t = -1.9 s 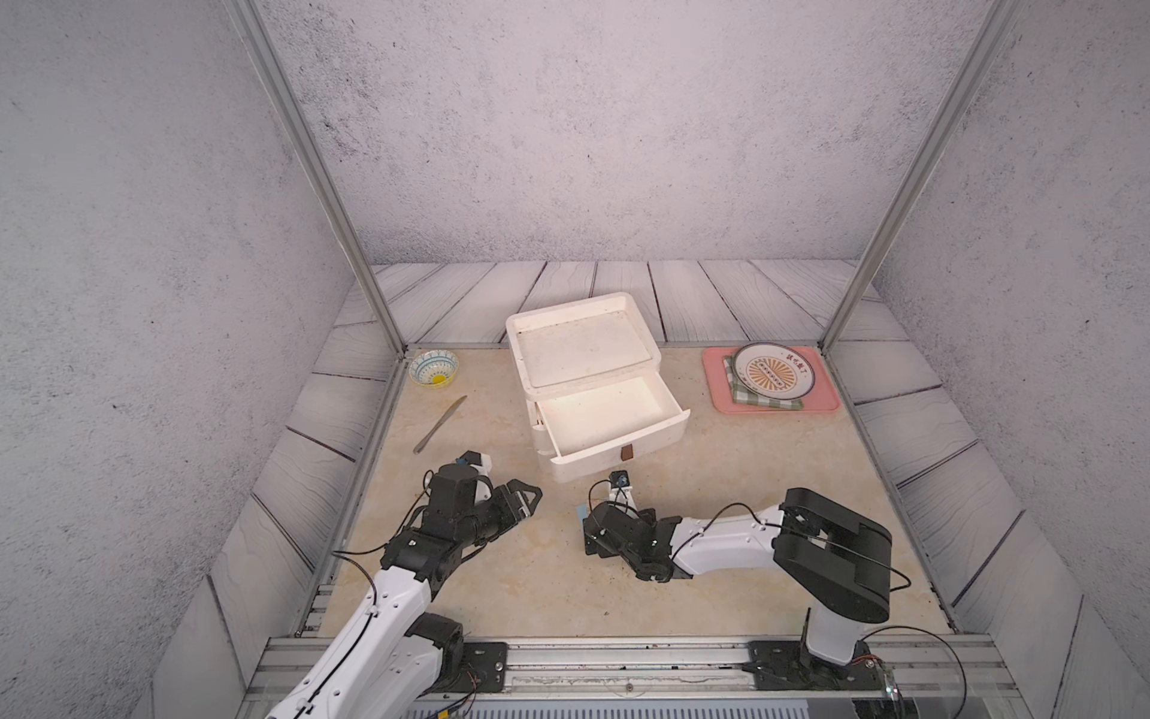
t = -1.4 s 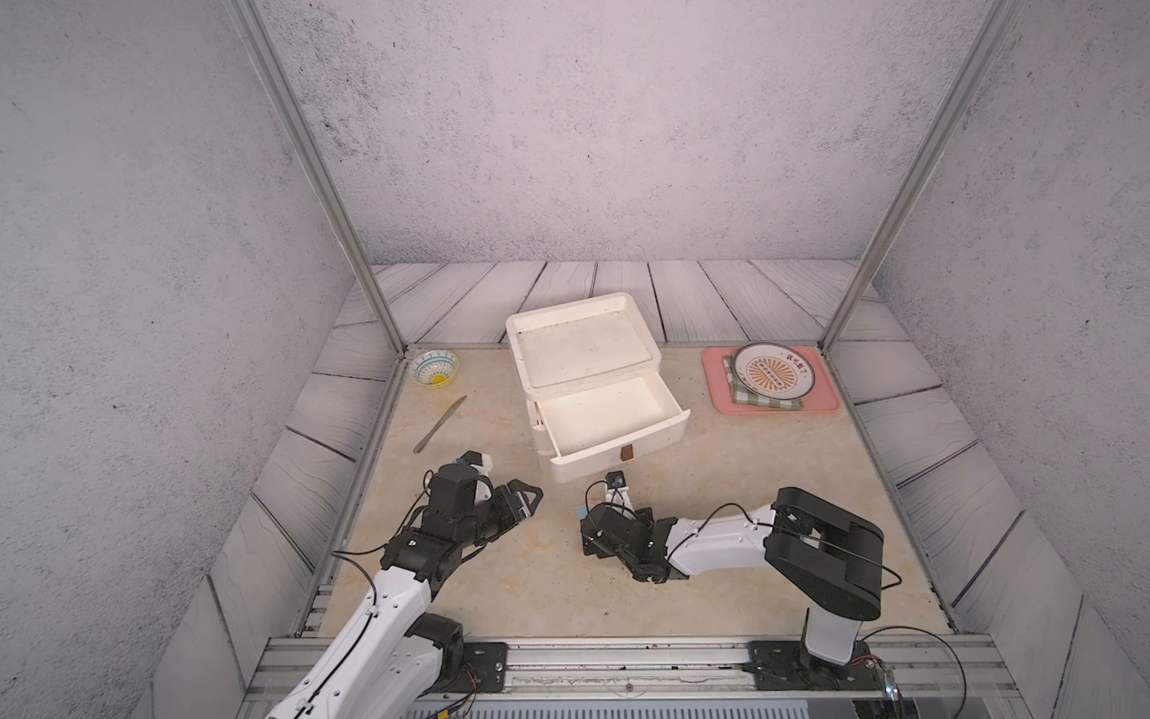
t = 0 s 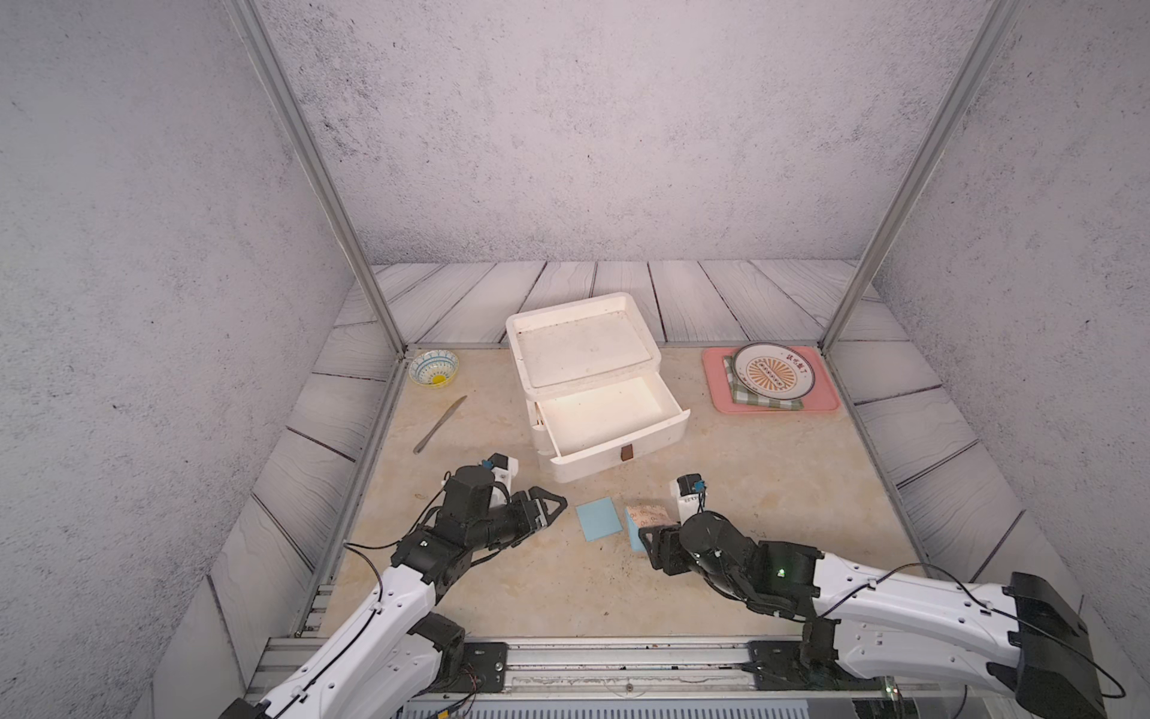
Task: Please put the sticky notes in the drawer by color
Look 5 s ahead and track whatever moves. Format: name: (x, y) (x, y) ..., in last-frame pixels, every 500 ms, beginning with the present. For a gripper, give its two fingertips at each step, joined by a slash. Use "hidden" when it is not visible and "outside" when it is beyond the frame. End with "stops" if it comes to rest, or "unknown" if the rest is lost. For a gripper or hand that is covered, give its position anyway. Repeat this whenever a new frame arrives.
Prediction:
blue sticky note pad with orange patterned back: (647, 528) hidden hidden hidden hidden hidden hidden hidden (638, 545) (628, 549) (624, 553)
robot's left gripper: (545, 515)/(566, 502) (583, 535)/(602, 519) (582, 534)/(600, 515) (570, 535)/(590, 516) (558, 531)/(578, 513) (558, 532)/(578, 514) (558, 533)/(578, 515) (587, 533)/(608, 518) (614, 541)/(631, 531) (611, 546)/(626, 537) (616, 545)/(618, 543)
robot's right gripper: (640, 532)/(669, 527) (634, 534)/(662, 527) (642, 551)/(676, 544) (608, 592)/(654, 573) (623, 595)/(671, 579) (615, 591)/(662, 578) (621, 588)/(657, 577) (628, 570)/(663, 553) (634, 562)/(668, 543) (619, 570)/(651, 548) (615, 571)/(646, 549)

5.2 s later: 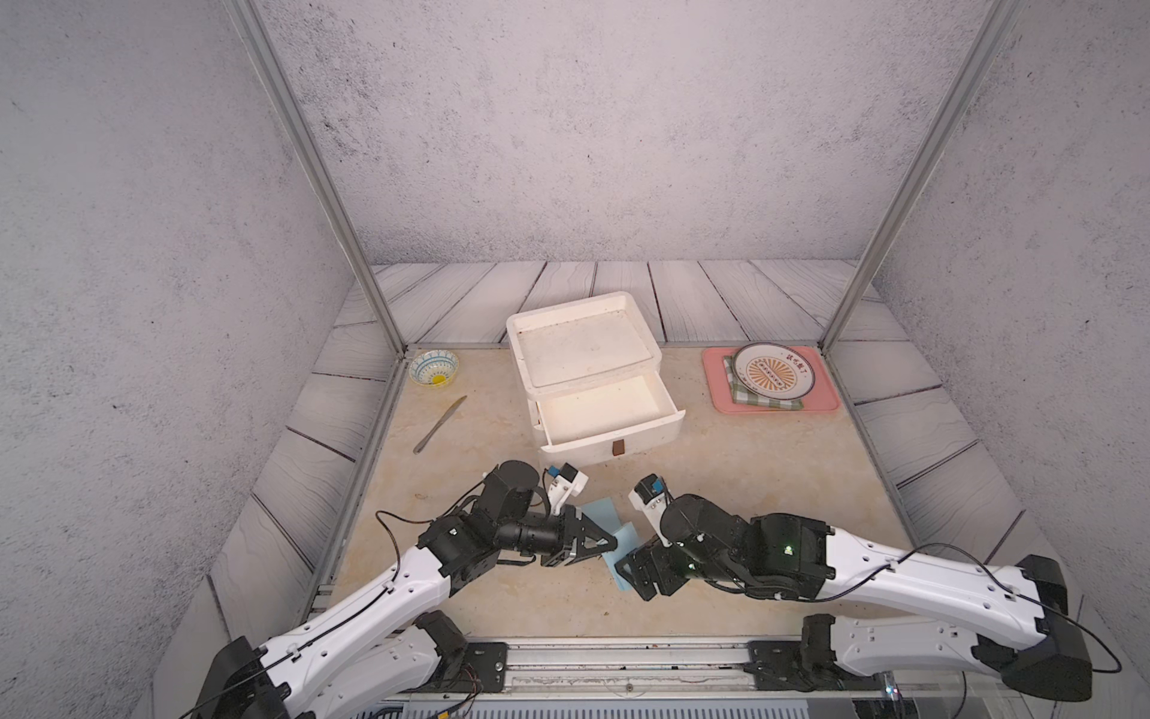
blue sticky note pad with orange patterned back: (624, 555) (604, 421) (611, 407) (608, 416) stops
robot's left gripper: (613, 545)/(616, 543) (588, 415)/(591, 414) (600, 398)/(605, 397) (583, 400)/(608, 397) (511, 413)/(545, 409) (484, 454)/(517, 446) (483, 460)/(514, 451) stops
robot's right gripper: (617, 565)/(655, 540) (691, 530)/(732, 519) (665, 546)/(709, 532) (646, 549)/(690, 533) (599, 539)/(645, 525) (562, 521)/(606, 508) (568, 527)/(610, 517) (575, 537)/(620, 527) (567, 539)/(612, 528) stops

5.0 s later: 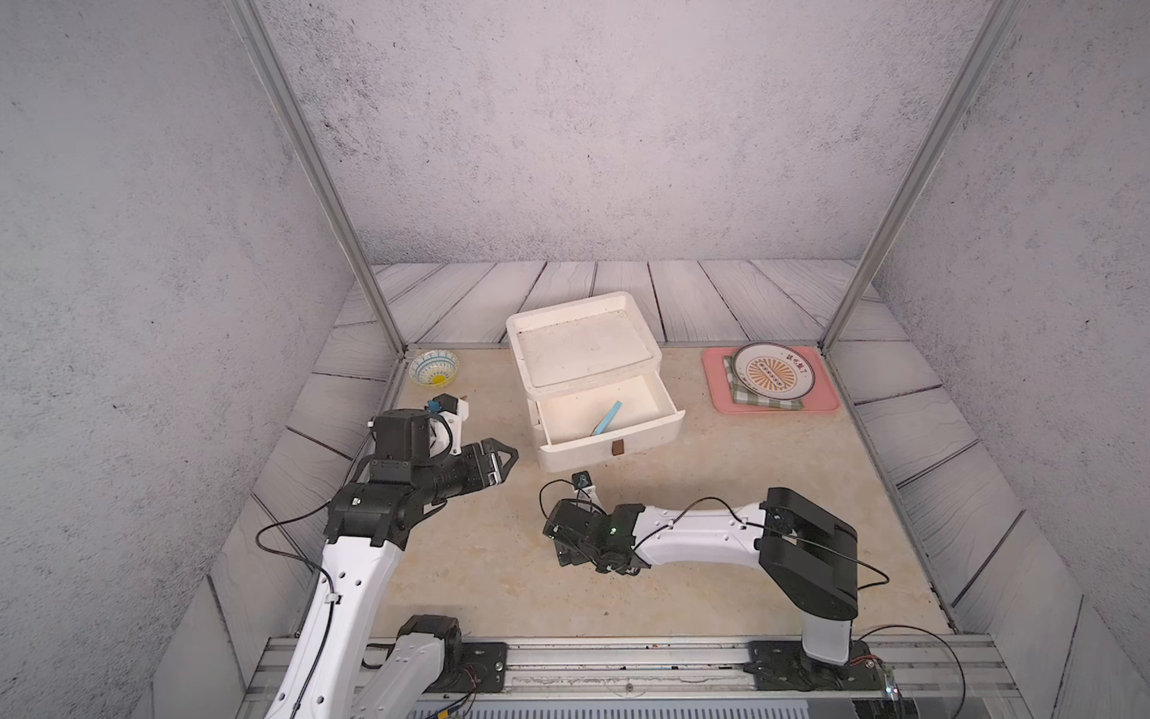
robot's right gripper: (564, 538)/(609, 524) (562, 535)/(608, 522) (558, 541)/(604, 529) (574, 537)/(609, 529) (590, 538)/(626, 527) (576, 542)/(622, 533) (581, 540)/(612, 535) (576, 545)/(620, 535) (568, 554)/(614, 541) (575, 549)/(607, 542) (594, 549)/(620, 542)

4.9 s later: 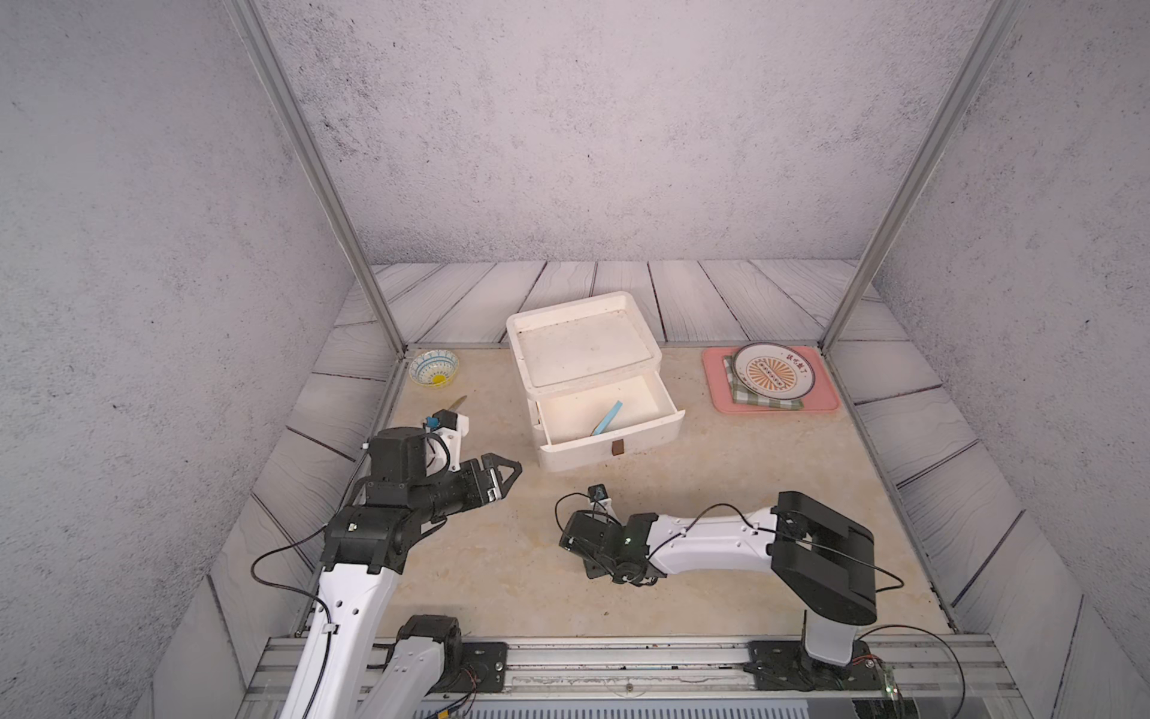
blue sticky note pad with orange patterned back: (606, 528) (644, 560) (692, 577) hidden hidden hidden (669, 562) (666, 558) (648, 582) (636, 599) (636, 599)
robot's left gripper: (492, 477)/(520, 467) (511, 496)/(533, 484) (518, 504)/(537, 490) (518, 502)/(538, 489) (518, 502)/(538, 489) (518, 502)/(537, 489) (518, 502)/(537, 489) (520, 505)/(539, 491) (554, 533)/(573, 520) stops
robot's right gripper: (589, 551)/(615, 544) (606, 528)/(632, 519) (663, 570)/(713, 560) (672, 581)/(721, 574) (665, 583)/(711, 572) (674, 589)/(719, 571) (668, 589)/(698, 575) (670, 577)/(695, 566) (661, 565)/(689, 553) (629, 607)/(671, 587) (614, 602)/(661, 589)

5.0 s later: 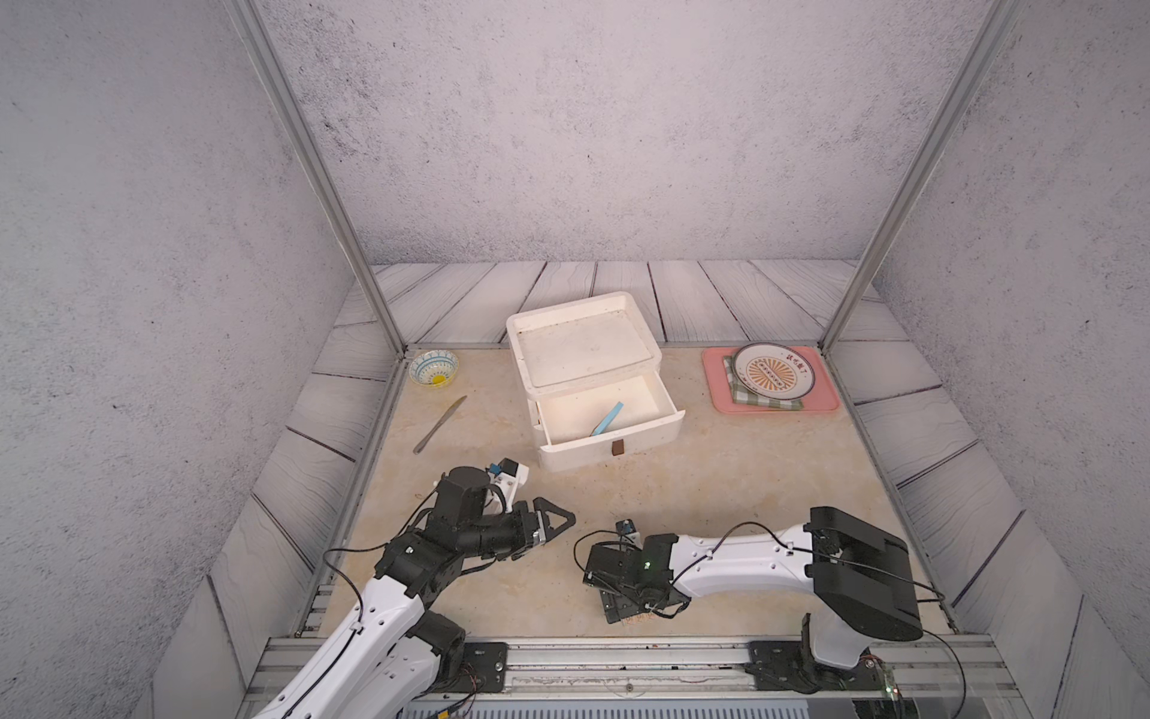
blue sticky note pad with orange patterned back: (636, 599) hidden hidden hidden hidden hidden hidden (629, 408) (629, 408) (629, 408) hidden
robot's left gripper: (553, 531)/(574, 519) (553, 533)/(574, 521) (552, 536)/(574, 523) (554, 491)/(578, 482) (548, 461)/(575, 454) (542, 457)/(569, 450) (543, 458)/(570, 450) (530, 441)/(558, 432) (534, 345)/(558, 335) (568, 355)/(591, 345) (571, 357)/(593, 347)
robot's right gripper: (614, 602)/(661, 589) (619, 602)/(649, 595) (640, 560)/(661, 556) (636, 418)/(658, 416) (628, 401)/(648, 399) (619, 395)/(646, 392) (614, 396)/(654, 389) (638, 424)/(660, 419) (642, 467)/(659, 462) (614, 461)/(631, 455) (602, 445)/(619, 438)

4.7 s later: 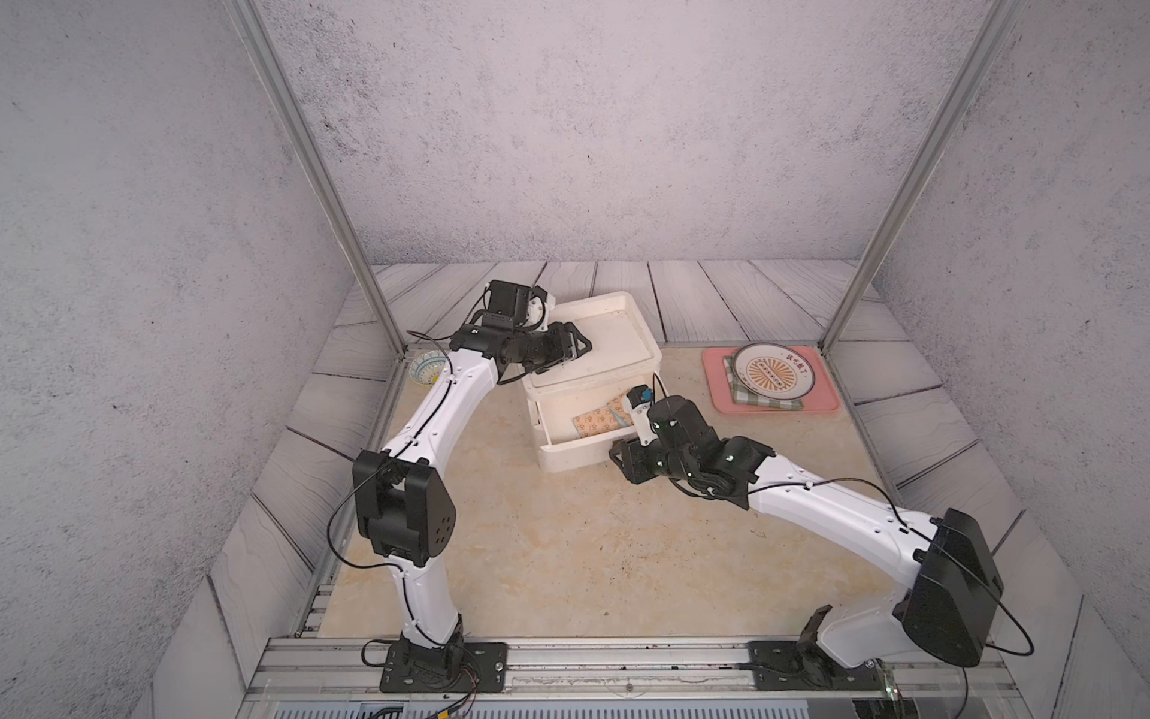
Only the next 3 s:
white plastic drawer with brown handle: (607, 417) (595, 389) (587, 372) stops
robot's left gripper: (569, 355)/(591, 346) (571, 357)/(594, 348) (568, 357)/(590, 348) (542, 354)/(569, 345) (464, 426)/(503, 415) (424, 469)/(469, 457) (427, 455)/(471, 447)
robot's right gripper: (610, 453)/(627, 447) (592, 423)/(610, 417) (581, 404)/(599, 397) (611, 416)/(645, 402) (725, 442)/(779, 438) (775, 459)/(827, 468) (764, 443)/(812, 452)

